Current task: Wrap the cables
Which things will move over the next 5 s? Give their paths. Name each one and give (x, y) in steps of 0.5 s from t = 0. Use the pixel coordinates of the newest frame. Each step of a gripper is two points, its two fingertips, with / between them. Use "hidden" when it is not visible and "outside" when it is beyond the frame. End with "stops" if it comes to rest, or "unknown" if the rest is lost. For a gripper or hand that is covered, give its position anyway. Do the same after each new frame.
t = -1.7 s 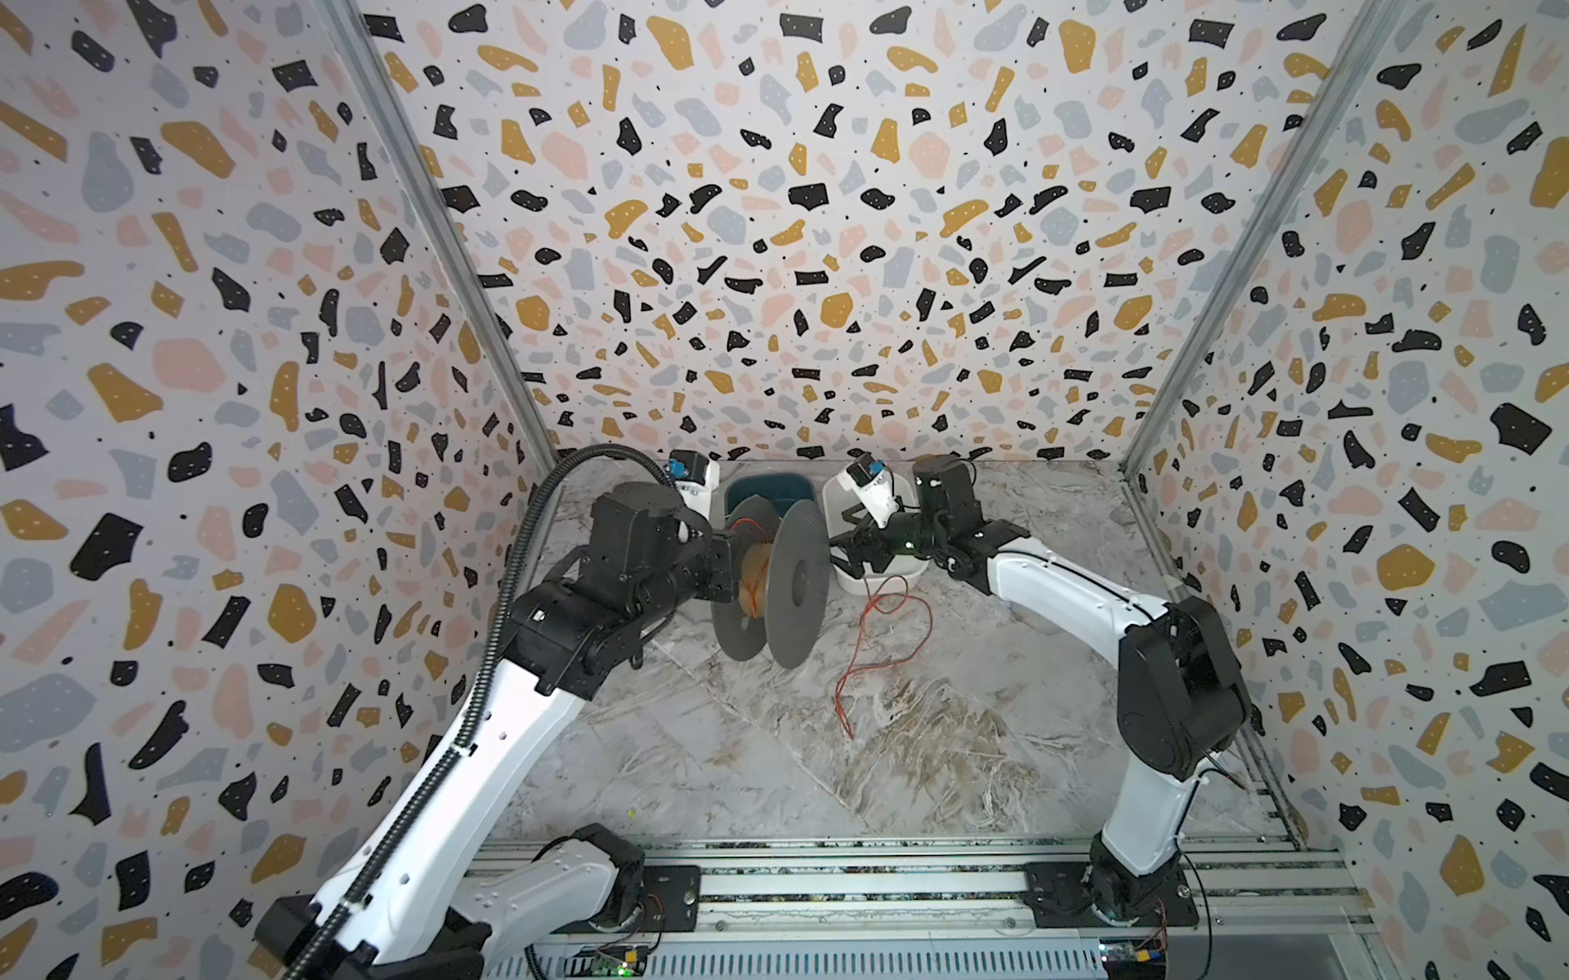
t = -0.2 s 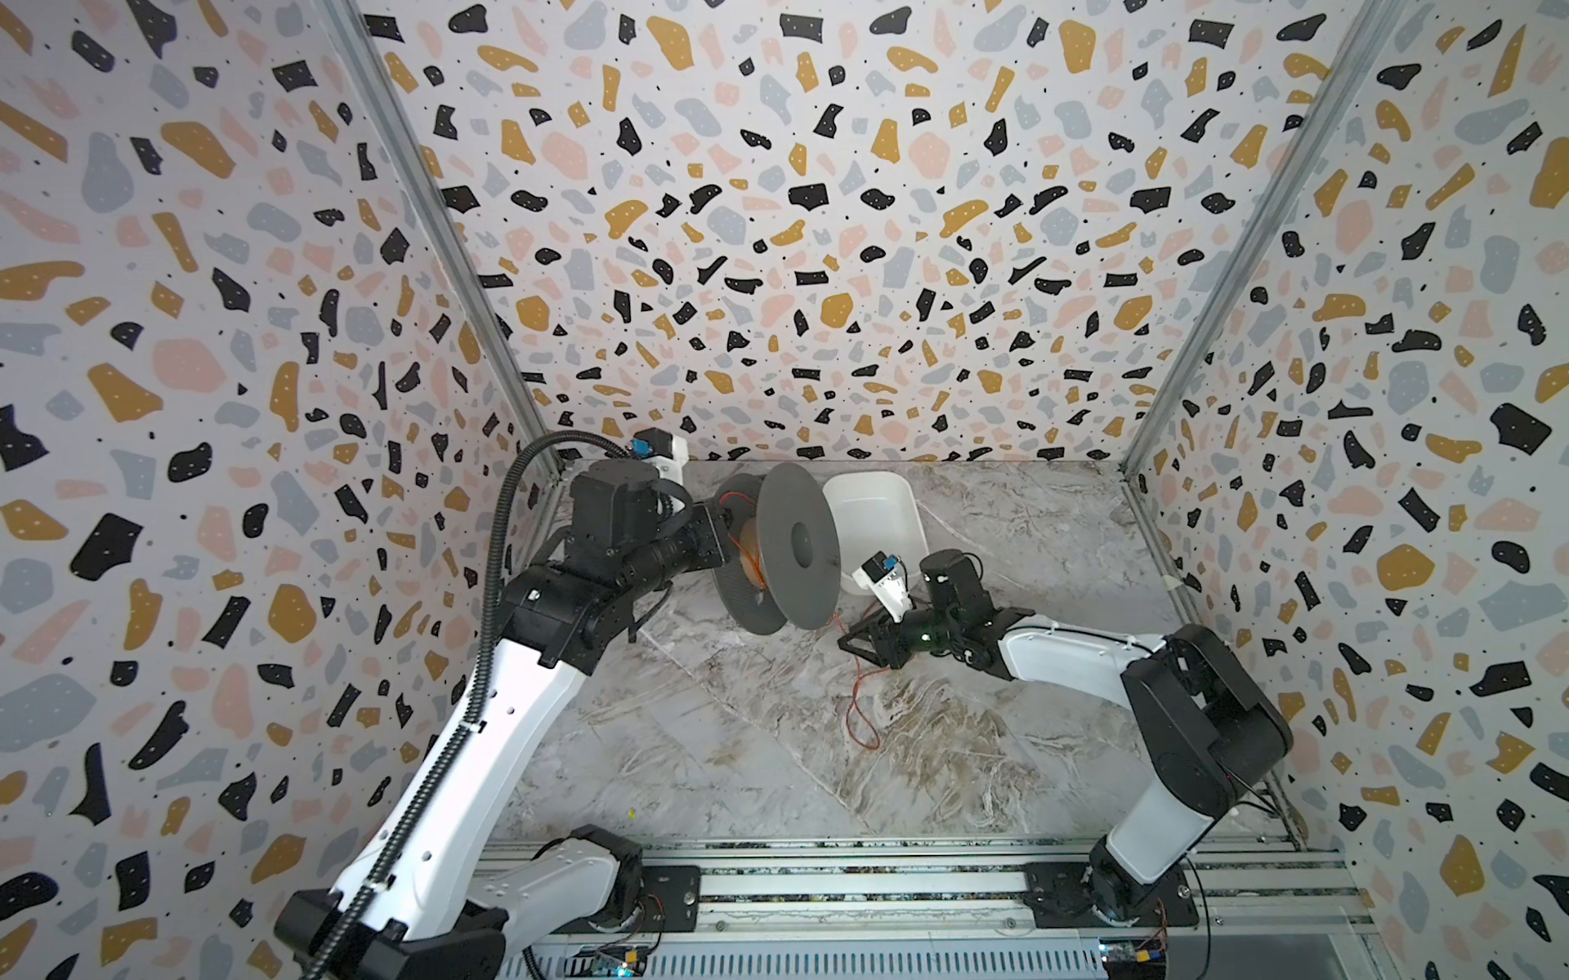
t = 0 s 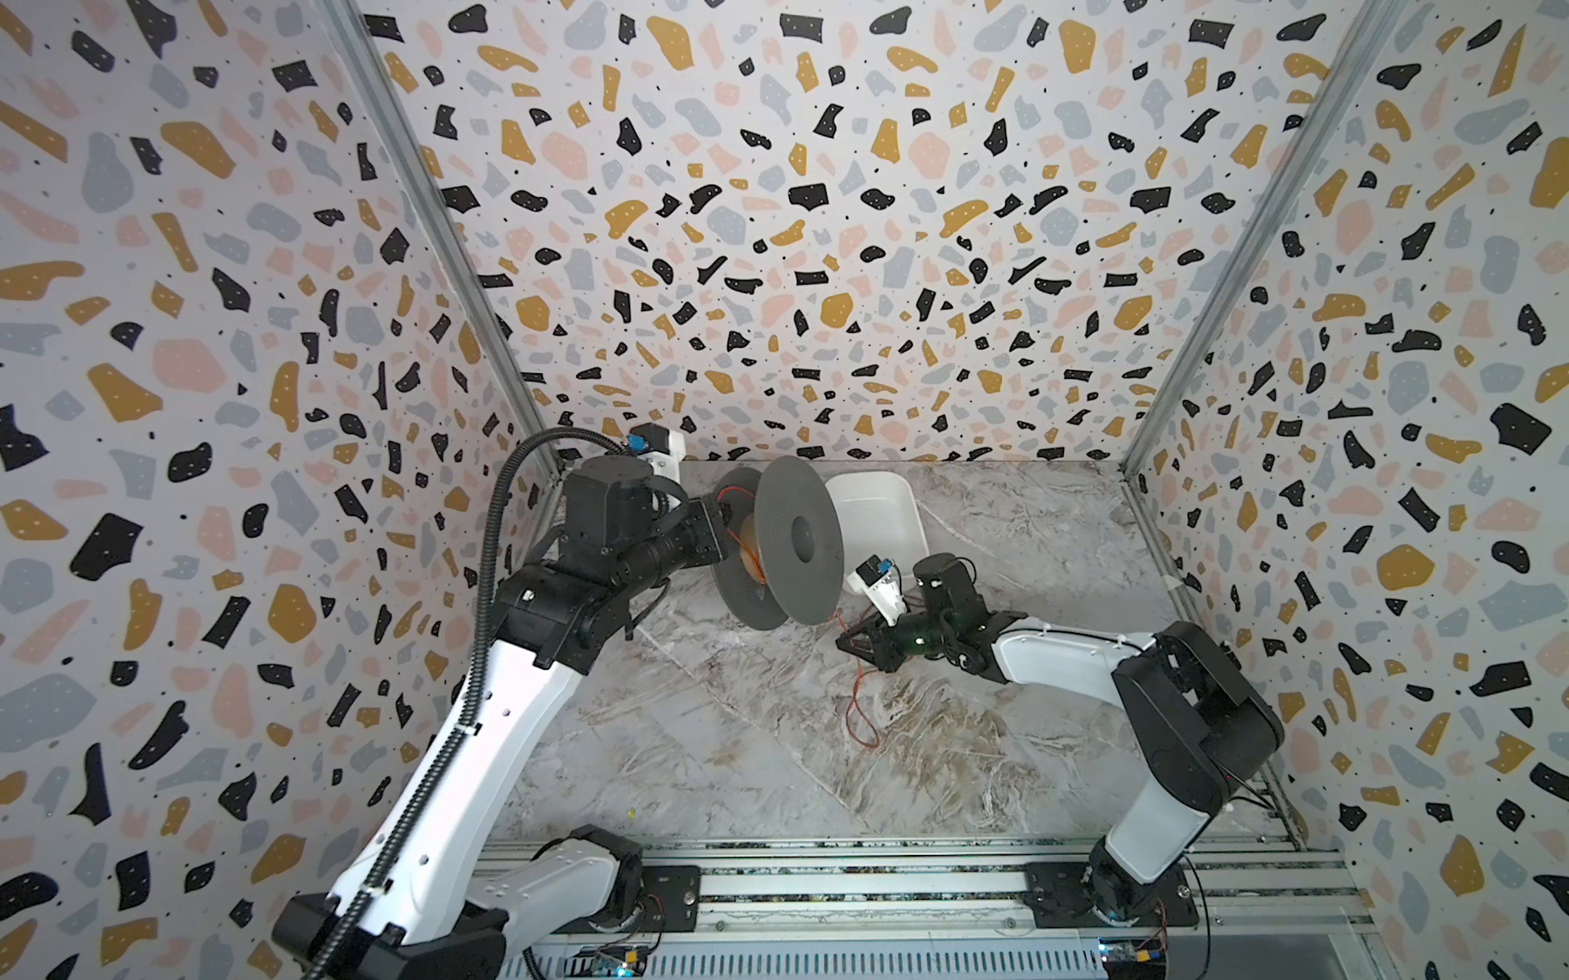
grey cable spool: (775, 544) (738, 538) (704, 531) (714, 529) (718, 531) (725, 533) (729, 532) (726, 532) (711, 534) (711, 541) (731, 545)
thin red cable: (860, 688) (887, 650) (913, 615) (924, 620) (894, 651) (887, 668) (886, 675) (886, 674) (879, 659) (818, 664) (787, 692)
robot's left gripper: (728, 508)/(729, 508) (683, 500)/(684, 500) (656, 502)/(657, 502) (663, 500)/(663, 500) (666, 503)/(666, 503) (671, 504)/(672, 503) (674, 501)/(675, 501) (675, 501)/(675, 501) (660, 517)/(661, 516) (651, 526)/(651, 526) (682, 537)/(682, 536)
robot's right gripper: (839, 642)/(843, 638) (884, 620)/(885, 620) (949, 602)/(949, 602) (970, 608)/(974, 608) (926, 621)/(952, 613) (855, 636)/(877, 609) (823, 630)/(838, 611) (820, 627)/(820, 627) (795, 655)/(796, 654) (761, 656)/(762, 655) (764, 638)/(765, 638)

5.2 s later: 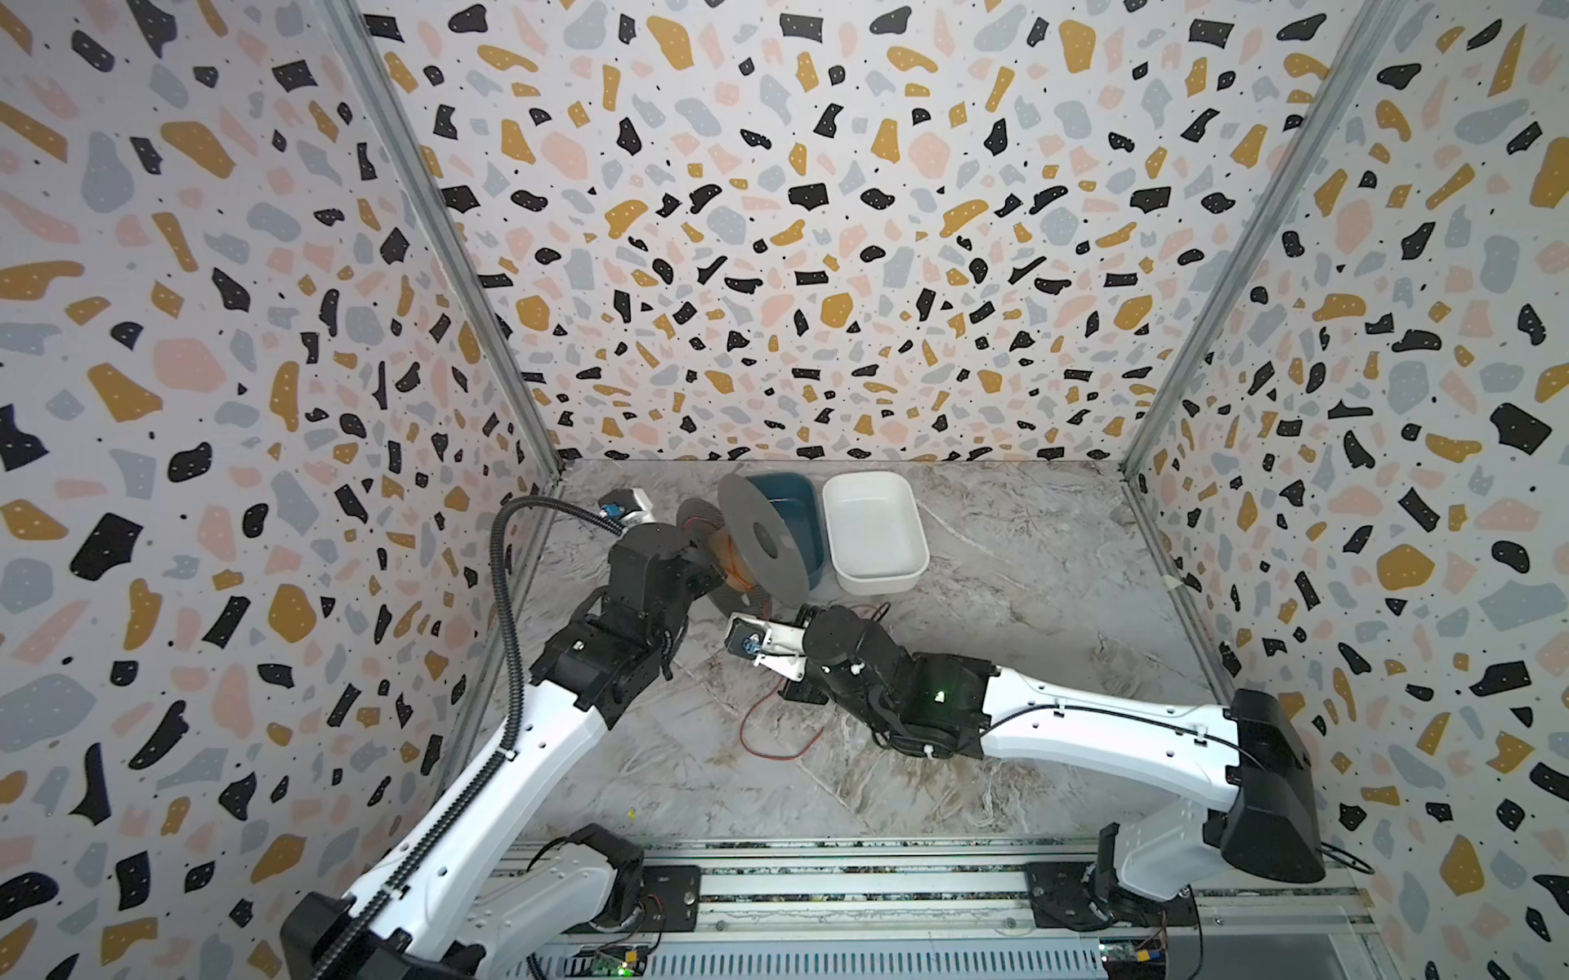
grey cable spool: (740, 546) (747, 546) (746, 556) (743, 580) (743, 575) (740, 576) (740, 576) (740, 576) (742, 576) (750, 551) (759, 506)
thin red cable: (784, 708) (825, 705) (850, 707) (808, 734) (780, 731) (783, 728) stops
robot's left gripper: (692, 539)/(693, 538) (698, 539)/(699, 539) (703, 529)/(704, 529) (706, 550)/(707, 550) (710, 540)/(711, 540) (709, 544)/(709, 544) (708, 543)/(708, 543) (709, 544)/(709, 544) (710, 544)/(710, 544) (713, 538)/(713, 538) (710, 477)/(711, 477)
robot's right gripper: (768, 629)/(768, 628) (778, 605)/(779, 604) (785, 578)/(788, 573) (778, 550)/(783, 544) (814, 640)/(842, 597) (805, 739)/(825, 704) (821, 708)/(839, 698) (818, 720)/(833, 717) (806, 714)/(816, 713) (810, 703)/(811, 702) (787, 715)/(788, 714)

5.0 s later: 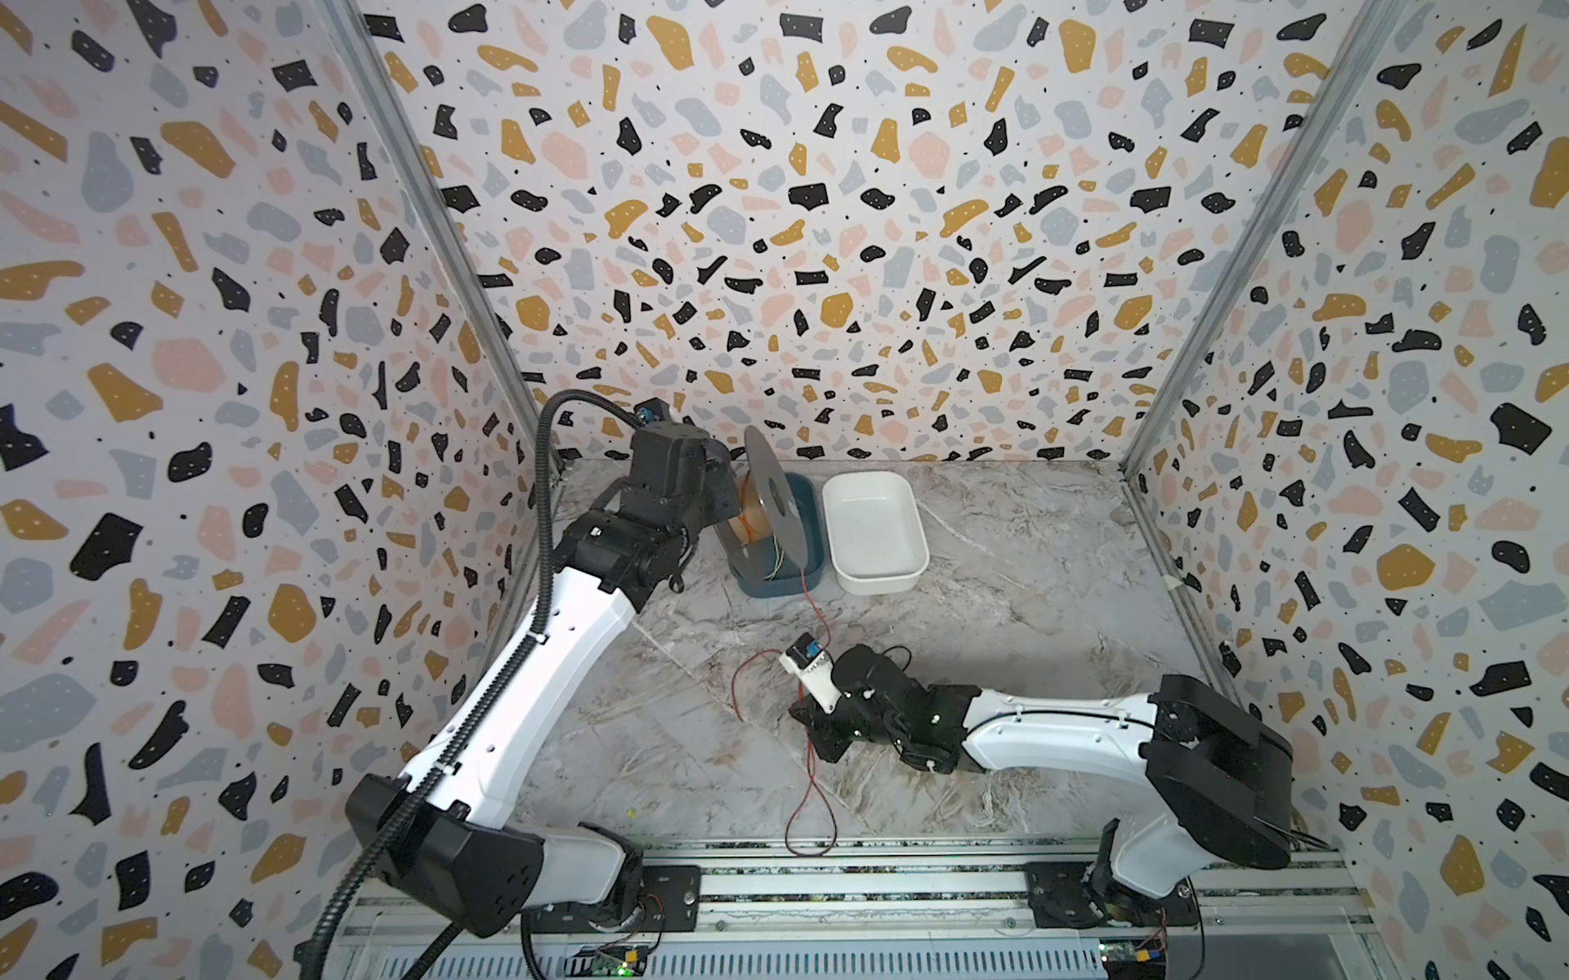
grey cable spool: (760, 507) (743, 483) (736, 490) (755, 527) (765, 537) (769, 553) (772, 568) (782, 567) (790, 548) stops
thin red cable: (789, 723) (782, 693) (745, 664) (794, 691) (835, 660) (837, 633) (842, 617) (865, 642) (900, 655) (885, 647) (872, 646)
robot's left gripper: (711, 478)/(712, 478) (695, 458)/(695, 458) (691, 457)/(692, 457) (711, 493)/(711, 493) (723, 502)/(723, 502) (739, 521)/(740, 521) (747, 537)/(747, 537) (753, 525)/(753, 525) (754, 503)/(754, 503) stops
robot's right gripper: (789, 712)/(790, 711) (769, 696)/(769, 695) (782, 642)/(783, 642) (807, 561)/(807, 560) (799, 513)/(799, 512) (803, 479)/(803, 478) (835, 480)/(835, 479) (846, 523)/(851, 518) (844, 572)/(866, 550) (856, 589)/(882, 560) (853, 631)/(873, 601)

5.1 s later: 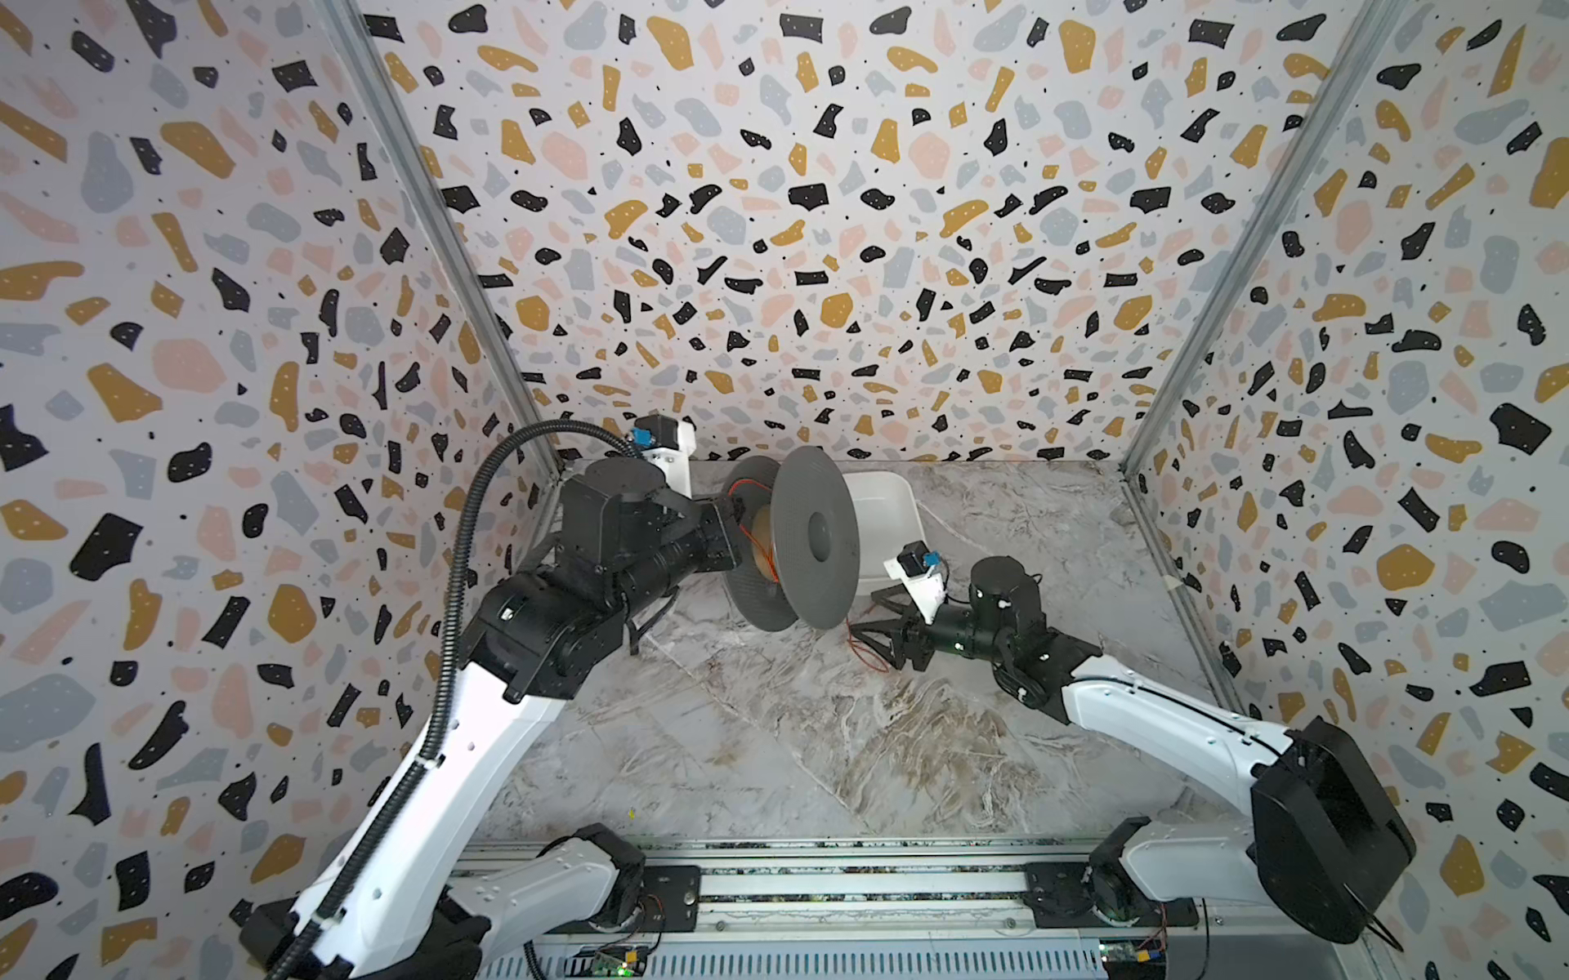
grey cable spool: (789, 539) (780, 527) (779, 523) (777, 519) (766, 512) (761, 524) (755, 533) (756, 537) (757, 541) stops
thin red cable: (870, 647) (865, 632) (859, 631) (849, 628) (827, 623) (798, 626) stops
robot's left gripper: (741, 503)/(742, 503) (728, 496)/(728, 496) (729, 495)/(730, 495) (735, 496)/(736, 496) (716, 494)/(717, 494) (708, 502)/(708, 501) (707, 511)/(707, 511) (712, 507)/(712, 507) (715, 503)/(715, 503) (715, 509)/(715, 508) (719, 517)/(720, 517)
robot's right gripper: (850, 631)/(869, 602) (839, 629)/(851, 612) (832, 618)/(843, 605) (828, 606)/(829, 605) (806, 628)/(806, 627) (776, 627)/(776, 627) (778, 607)/(779, 606) (782, 577)/(783, 576) (790, 579)/(791, 579) (800, 591)/(801, 590) (798, 576)/(803, 571)

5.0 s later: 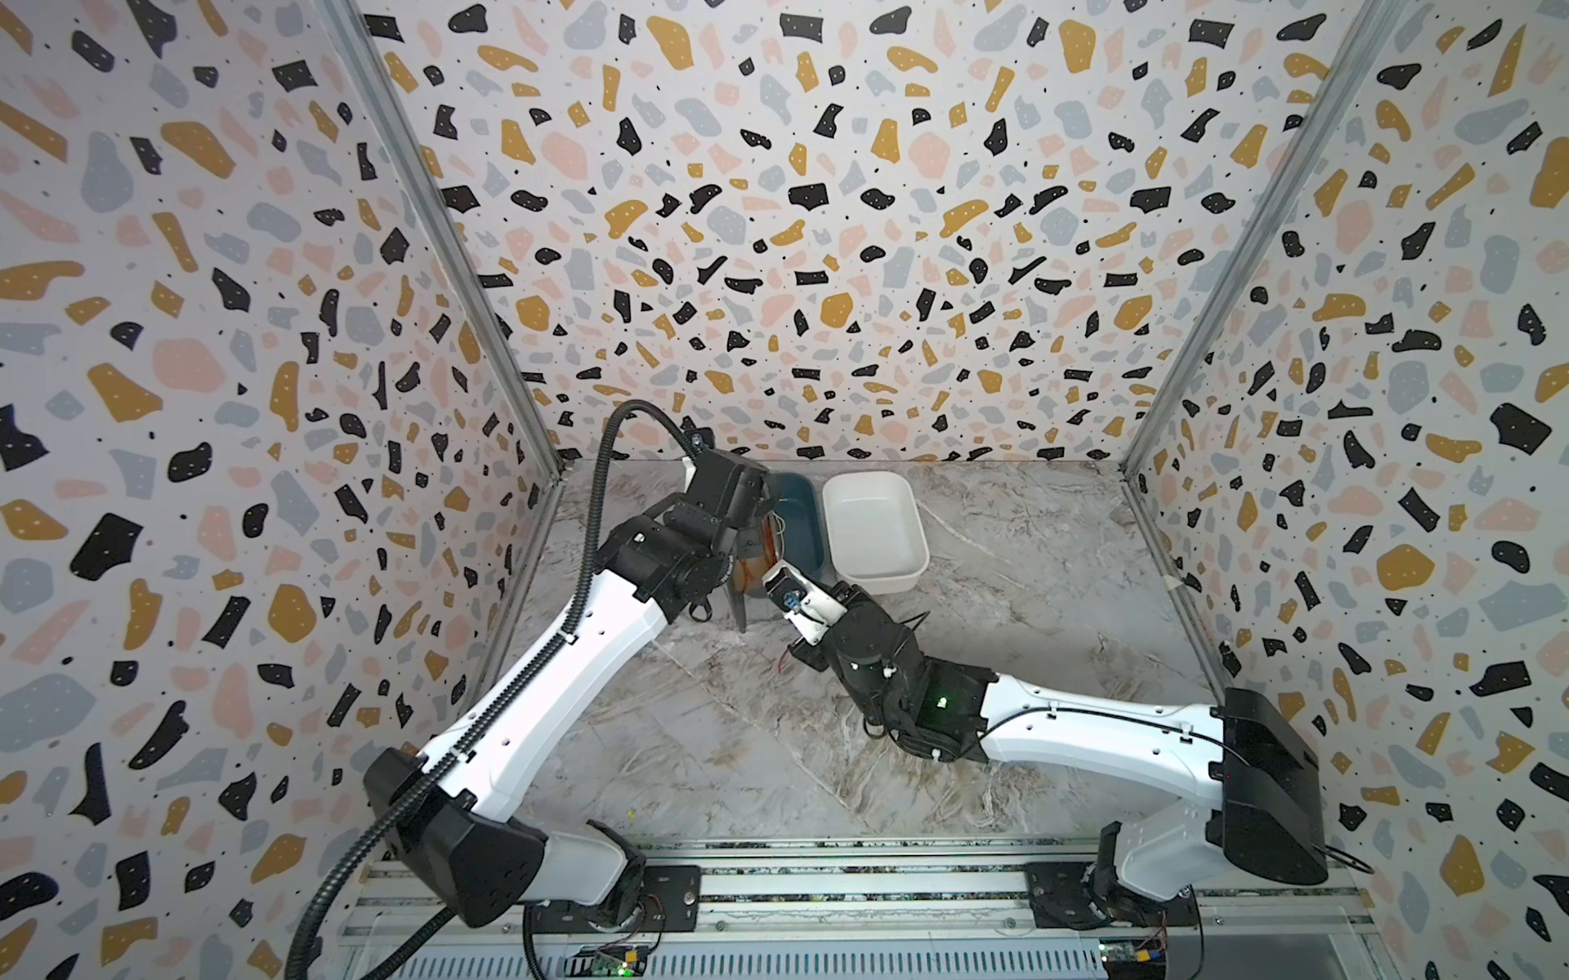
grey cable spool: (753, 551) (748, 574) (750, 587) (757, 595) (761, 573) (765, 561) (771, 555) (777, 549) (780, 545) stops
thin red cable: (799, 635) (804, 623) (768, 714) (747, 697) (766, 682) (777, 670) (795, 663) (814, 659) stops
robot's left gripper: (719, 515)/(720, 515) (723, 531)/(724, 531) (728, 539)/(729, 539) (736, 544)/(737, 544) (737, 528)/(738, 528) (739, 516)/(740, 516) (738, 508)/(739, 508) (744, 507)/(744, 506) (742, 500)/(743, 500) stops
robot's right gripper: (797, 579)/(803, 574) (800, 555)/(806, 549) (784, 539)/(790, 534) (787, 533)/(792, 527) (818, 549)/(851, 516) (845, 656)/(870, 620) (812, 681)/(830, 648) (797, 651)/(813, 627) (808, 653)/(822, 632) (831, 654)/(848, 630) (821, 636)/(836, 618)

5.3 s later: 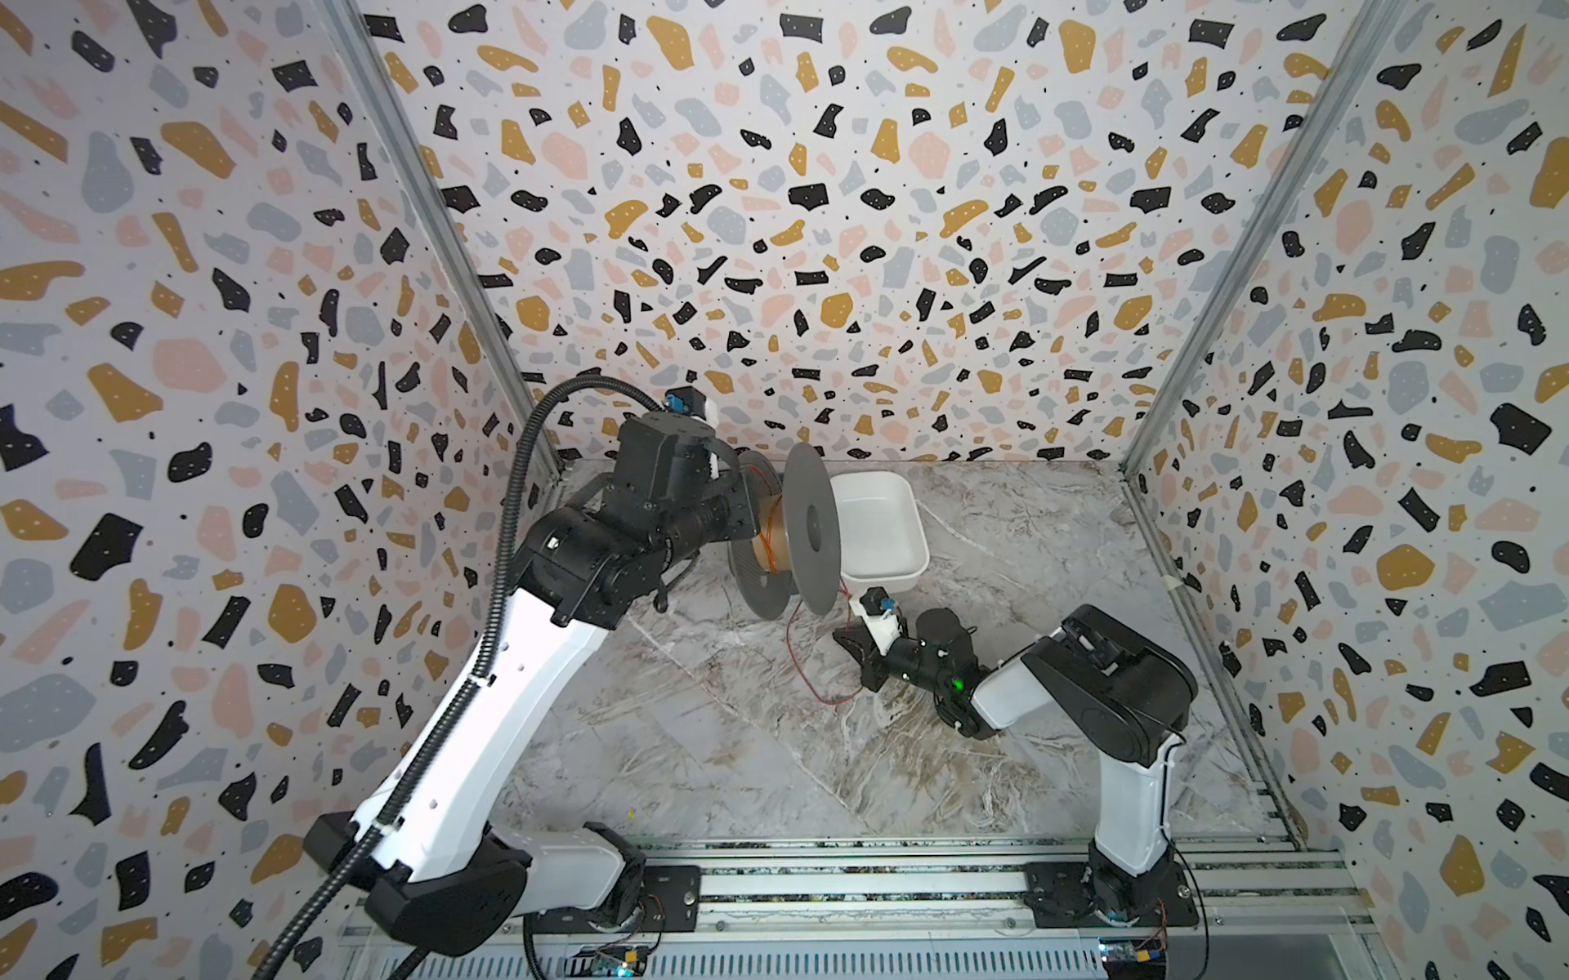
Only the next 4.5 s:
grey cable spool: (784, 532) (777, 511) (758, 521) (766, 547) (776, 560) (784, 570) (782, 557) (782, 549) (789, 530) (794, 512)
thin red cable: (821, 657) (810, 657) (803, 653) (810, 636) (825, 615) (842, 591) (857, 590) (851, 616) stops
robot's left gripper: (744, 486)/(744, 486) (735, 473)/(736, 473) (700, 492)/(701, 492) (726, 510)/(726, 510) (755, 509)/(755, 509) (770, 524)/(771, 524) (764, 503)/(764, 503) (756, 499)/(757, 499) (758, 479)/(758, 479) (755, 467)/(755, 467)
robot's right gripper: (834, 634)/(834, 634) (810, 671)/(811, 670) (811, 625)/(811, 625) (806, 566)/(806, 565) (815, 517)/(816, 516) (830, 503)/(833, 500) (855, 522)/(864, 515) (843, 585)/(854, 573) (848, 615)/(859, 599) (852, 617)/(863, 604)

